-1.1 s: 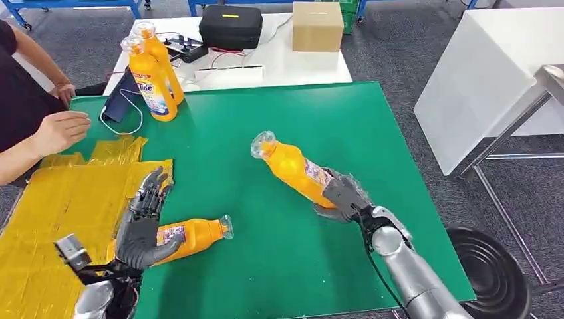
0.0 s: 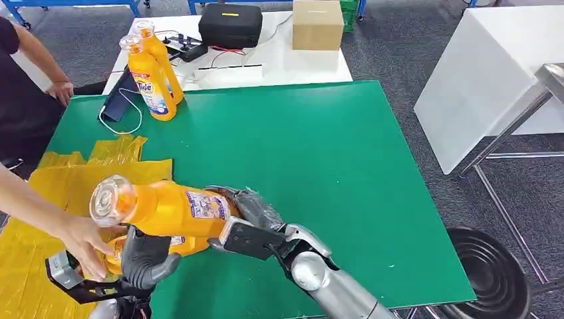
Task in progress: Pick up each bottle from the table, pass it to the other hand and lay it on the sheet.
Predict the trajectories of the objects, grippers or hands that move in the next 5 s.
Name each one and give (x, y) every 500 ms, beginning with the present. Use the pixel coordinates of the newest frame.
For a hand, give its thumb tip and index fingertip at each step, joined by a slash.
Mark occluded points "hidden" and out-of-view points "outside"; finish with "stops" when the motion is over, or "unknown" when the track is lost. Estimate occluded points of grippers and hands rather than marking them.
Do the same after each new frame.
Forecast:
orange detergent bottle: (171, 210) (168, 217) (166, 225) (165, 227) (165, 229) (150, 231) (108, 240) (107, 237) (112, 227) (115, 219) (115, 220)
orange detergent bottle: (164, 241) (100, 221) (37, 200) (45, 180) (55, 154) (114, 98) (135, 96) stops
left robot hand: (177, 256)/(159, 187) (183, 257)/(163, 179) (189, 257)/(167, 172) (190, 258)/(170, 185) (191, 259)/(173, 201) (177, 249)/(160, 203) (134, 245)/(128, 208) (130, 244)/(127, 208) (129, 239)/(131, 203) (127, 235)/(134, 200) (136, 238)/(134, 200)
right robot hand: (210, 241)/(206, 188) (195, 249)/(195, 199) (180, 256)/(184, 210) (181, 257)/(186, 211) (182, 259)/(188, 213) (220, 249)/(226, 186) (273, 231)/(266, 168) (285, 225)/(267, 168) (285, 225)/(266, 168) (285, 225)/(266, 168) (287, 231)/(272, 169)
human hand on the left: (124, 229)/(114, 253) (78, 201)/(67, 222) (31, 173)/(19, 191) (52, 160)/(53, 173) (58, 136)/(68, 151) (103, 94)/(119, 102) (118, 107)/(131, 115) (121, 131)/(128, 135) (127, 131)/(132, 135) (130, 130)/(133, 135) (103, 132)/(111, 137)

